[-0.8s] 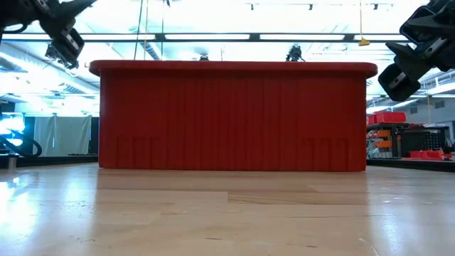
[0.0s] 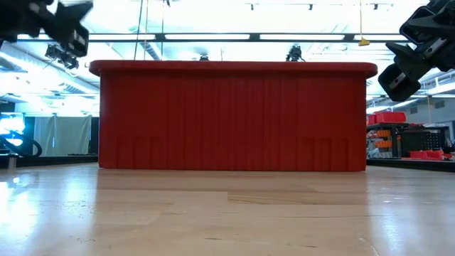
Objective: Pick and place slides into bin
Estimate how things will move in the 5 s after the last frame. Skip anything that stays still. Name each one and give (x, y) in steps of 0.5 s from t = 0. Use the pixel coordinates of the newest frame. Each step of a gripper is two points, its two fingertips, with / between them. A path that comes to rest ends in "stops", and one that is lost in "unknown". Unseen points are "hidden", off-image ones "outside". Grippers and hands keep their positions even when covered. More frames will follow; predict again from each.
robot's left gripper: (90, 3)/outside (93, 21)/(74, 5) (80, 14)/outside outside outside outside (51, 22)/(14, 6) stops

